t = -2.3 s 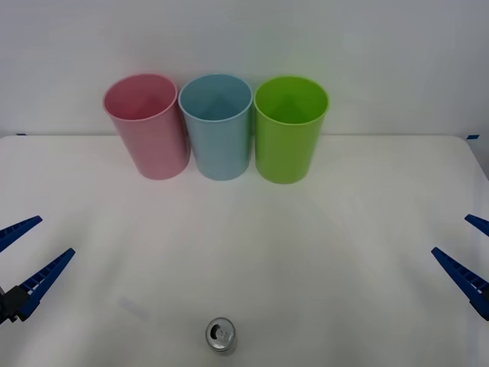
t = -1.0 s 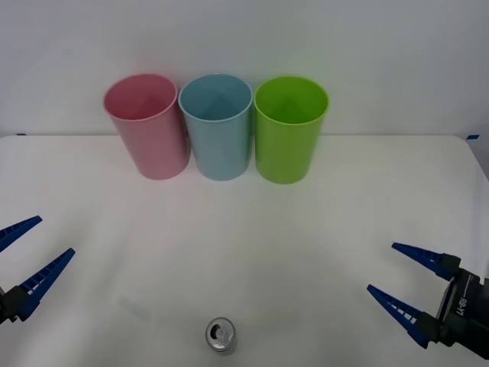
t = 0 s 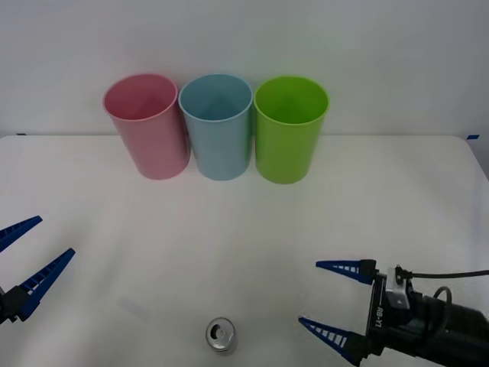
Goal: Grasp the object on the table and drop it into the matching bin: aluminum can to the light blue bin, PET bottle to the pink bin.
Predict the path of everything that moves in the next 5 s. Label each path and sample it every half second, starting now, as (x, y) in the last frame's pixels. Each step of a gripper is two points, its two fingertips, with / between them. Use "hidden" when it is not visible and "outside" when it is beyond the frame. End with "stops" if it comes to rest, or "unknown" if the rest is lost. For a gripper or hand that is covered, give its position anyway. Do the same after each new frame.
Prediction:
black aluminum soda can: (222, 336) (222, 336) (222, 336) (222, 336) (222, 336) (222, 336) (222, 336) (221, 333) (219, 322) (218, 312) (221, 289)
robot's right gripper: (303, 315)/(318, 265) (274, 338)/(285, 281) (264, 349)/(270, 290) (250, 360)/(255, 300) outside/(241, 306) outside/(225, 307) outside/(217, 307) (201, 363)/(212, 312) (204, 336)/(206, 330) (204, 323)/(205, 319) (205, 288)/(207, 284)

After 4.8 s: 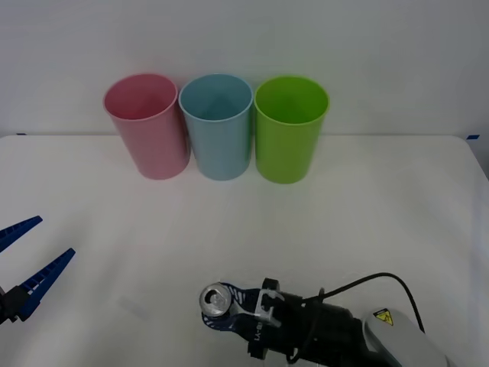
black aluminum soda can: (217, 305) (228, 266) (237, 209) (240, 139) (229, 87) (220, 62) (216, 57) hidden hidden hidden hidden
robot's right gripper: (203, 303)/(204, 299) (210, 262)/(212, 258) (218, 199)/(220, 196) (224, 124)/(227, 122) (215, 73)/(218, 72) (208, 48)/(211, 47) (203, 47)/(206, 46) (190, 50)/(221, 43) (187, 55)/(231, 44) (198, 81)/(242, 61) (226, 138)/(266, 108)

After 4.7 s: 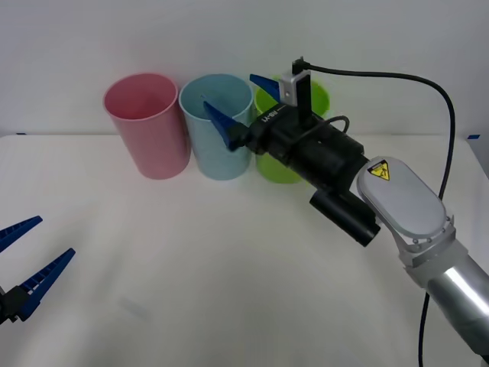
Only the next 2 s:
robot's right gripper: (208, 104)/(250, 79) (245, 170)/(281, 134) (299, 224)/(328, 178) (351, 267)/(377, 217) (387, 281)/(416, 235)

